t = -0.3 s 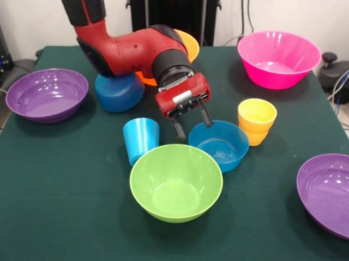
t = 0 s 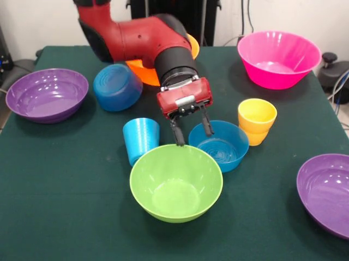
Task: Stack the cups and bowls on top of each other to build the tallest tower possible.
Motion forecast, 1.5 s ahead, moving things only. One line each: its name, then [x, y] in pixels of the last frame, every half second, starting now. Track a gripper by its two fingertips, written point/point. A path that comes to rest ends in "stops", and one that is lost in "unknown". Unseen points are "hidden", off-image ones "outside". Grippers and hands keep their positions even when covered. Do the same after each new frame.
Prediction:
robot gripper: [181, 145]/[210, 135] [177, 145]/[207, 139] [105, 139]/[137, 139] [111, 140]/[145, 139]

